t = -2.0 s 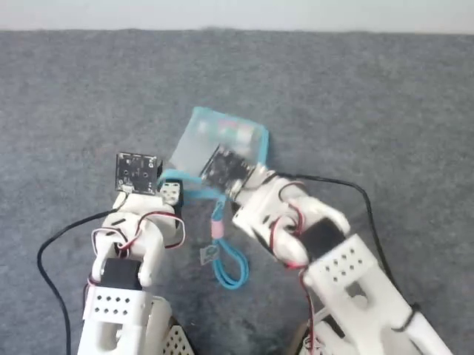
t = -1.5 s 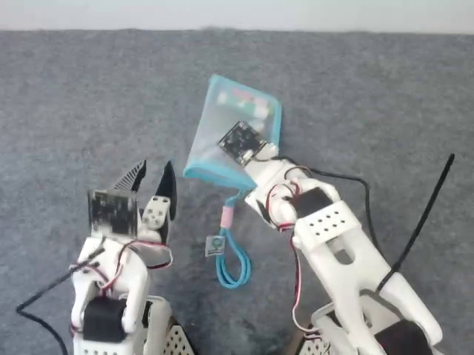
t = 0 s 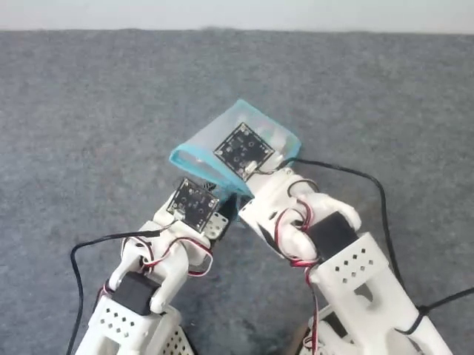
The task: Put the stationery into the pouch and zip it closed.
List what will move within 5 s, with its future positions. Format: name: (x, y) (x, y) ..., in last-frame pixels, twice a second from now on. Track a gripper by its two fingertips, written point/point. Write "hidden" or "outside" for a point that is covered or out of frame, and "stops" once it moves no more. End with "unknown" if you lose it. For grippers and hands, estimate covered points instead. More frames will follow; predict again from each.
translucent blue-trimmed zipper pouch: (234, 150) (230, 148) (225, 146) (224, 146) (221, 146) (221, 148) stops
left gripper: (216, 185)/(236, 193) (200, 181)/(213, 186) (184, 177)/(190, 180) (180, 175)/(186, 177) (181, 175)/(187, 178) (182, 175)/(188, 178) (186, 176)/(192, 179) (189, 177)/(195, 180) (185, 176)/(191, 179) (182, 174)/(188, 177) (179, 173)/(185, 176)
right gripper: (244, 169)/(250, 163) (241, 175)/(253, 161) (238, 180)/(256, 159) (215, 200)/(240, 169) (200, 201)/(213, 170) (203, 201)/(215, 177) (207, 198)/(216, 183) (218, 198)/(227, 186) (220, 207)/(230, 190) (223, 216)/(233, 194) (222, 222)/(234, 196)

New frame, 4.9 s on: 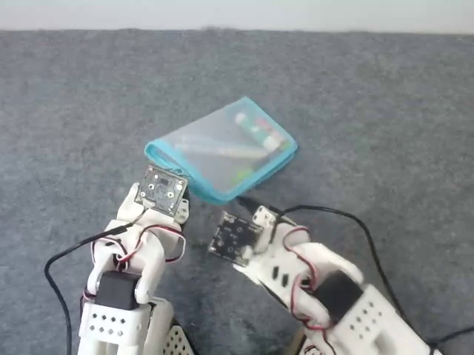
translucent blue-trimmed zipper pouch: (223, 151) (223, 151) (222, 147) (221, 145) (226, 153) (236, 166) (246, 179) (249, 182) (250, 183) (255, 180) (257, 174)
left gripper: (179, 173)/(185, 176) (179, 173)/(185, 176) (178, 174)/(184, 176) (183, 176)/(189, 179) (183, 175)/(190, 178) (178, 172)/(185, 175) (173, 169)/(181, 171) (171, 170)/(179, 172) (171, 171)/(178, 173) (171, 171)/(184, 172) (163, 171)/(181, 170)
right gripper: (224, 223)/(236, 197) (210, 217)/(223, 191) (204, 201)/(221, 174) (207, 187)/(222, 168) (215, 194)/(227, 181) (224, 212)/(234, 199) (234, 231)/(242, 218) (244, 229)/(257, 216) (248, 225)/(264, 209) (248, 213)/(264, 198) (266, 190)/(282, 177)

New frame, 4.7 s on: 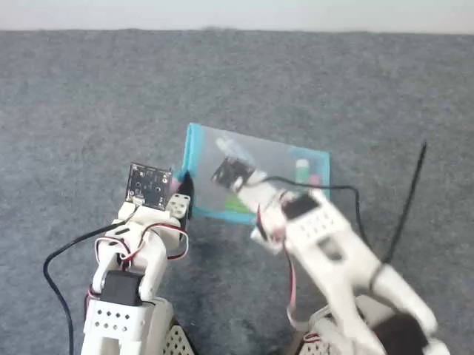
translucent blue-trimmed zipper pouch: (258, 178) (257, 171) (257, 163) (256, 155) (256, 147) (257, 140) stops
left gripper: (170, 171)/(187, 172) (158, 171)/(176, 169) (137, 167)/(161, 163) (116, 164)/(145, 158) (96, 160)/(130, 152) (96, 160)/(130, 152) (96, 160)/(130, 152) (96, 160)/(130, 152) (96, 160)/(130, 152) (96, 160)/(130, 152) (71, 168)/(103, 152)
right gripper: (250, 205)/(267, 192) (278, 180)/(292, 167) (288, 169)/(301, 158) (298, 158)/(310, 148) (308, 147)/(319, 138) (311, 123)/(326, 121) (272, 151)/(289, 142) (228, 184)/(246, 169) (221, 190)/(238, 174) (233, 185)/(250, 170) (234, 182)/(251, 169)

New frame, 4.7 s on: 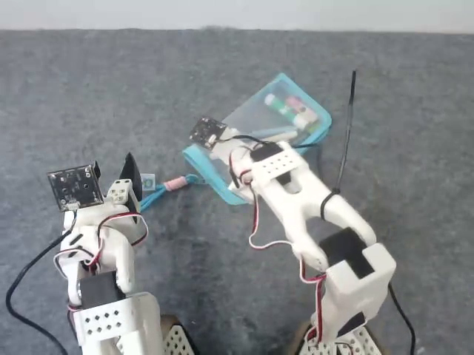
translucent blue-trimmed zipper pouch: (258, 139) (258, 139) (258, 139) (258, 139) (258, 139) (258, 139) (284, 120) (274, 139) (289, 168) (287, 184) (287, 184)
left gripper: (96, 160)/(130, 152) (54, 173)/(85, 152) (11, 191)/(20, 193) (14, 195)/(22, 195) (14, 195)/(22, 195) (14, 195)/(22, 195) (63, 189)/(70, 190) (129, 183)/(137, 184) (189, 177)/(237, 197) (196, 179)/(239, 198) (158, 172)/(202, 183)
right gripper: (238, 183)/(256, 169) (230, 182)/(247, 169) (190, 181)/(208, 168) (185, 181)/(205, 174) (189, 179)/(209, 176) (199, 177)/(211, 175) (235, 154)/(244, 151) (273, 166)/(281, 160) (300, 203)/(313, 194) (294, 216)/(324, 197) (285, 244)/(309, 225)

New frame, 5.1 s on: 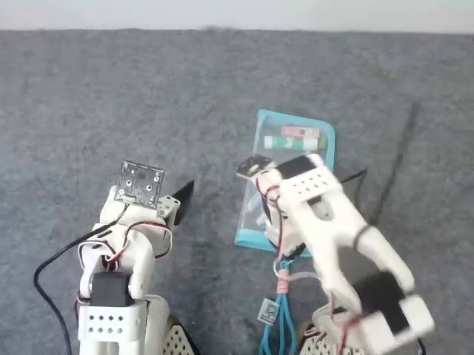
translucent blue-trimmed zipper pouch: (287, 184) (288, 159) (289, 133) (290, 113) (290, 113) (290, 113) (290, 113) (287, 117) (282, 128) (275, 148) (266, 163)
left gripper: (150, 170)/(194, 180) (151, 171)/(194, 180) (151, 171)/(195, 181) (151, 171)/(195, 182) (152, 171)/(195, 181) (153, 171)/(196, 180) (153, 171)/(196, 180) (153, 171)/(196, 180) (158, 169)/(204, 181) (186, 166)/(231, 187) (191, 168)/(225, 188)
right gripper: (284, 249)/(306, 231) (292, 218)/(311, 205) (301, 187)/(316, 178) (307, 164)/(321, 158) (300, 179)/(320, 171) (294, 189)/(315, 183) (300, 186)/(315, 183) (305, 180)/(314, 178) (303, 176)/(312, 172) (295, 191)/(303, 185) (274, 203)/(281, 196)

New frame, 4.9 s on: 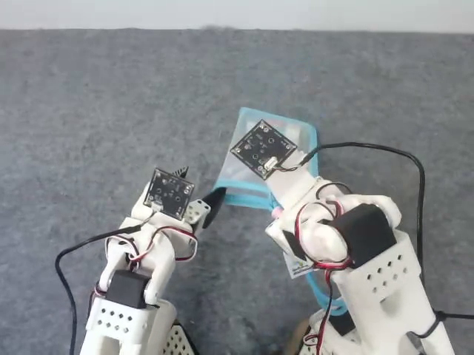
translucent blue-trimmed zipper pouch: (267, 163) (265, 164) (261, 164) (253, 159) (252, 157) (251, 156) (251, 152) (251, 145) (247, 150) (240, 163) (237, 166)
left gripper: (188, 166)/(226, 188) (201, 174)/(222, 188) (203, 175)/(211, 182) (195, 169)/(202, 175) (195, 168)/(202, 175) (195, 168)/(202, 175) (188, 168)/(205, 176) (175, 167)/(209, 178) (180, 170)/(215, 182) (197, 175)/(222, 189) (200, 176)/(218, 187)
right gripper: (279, 203)/(287, 196) (252, 204)/(260, 197) (232, 206)/(240, 199) (233, 204)/(258, 183) (243, 197)/(287, 157) (246, 194)/(281, 159) (250, 183)/(274, 158) (255, 167)/(268, 154) (254, 168)/(262, 160) (248, 178)/(256, 170) (246, 181)/(254, 173)

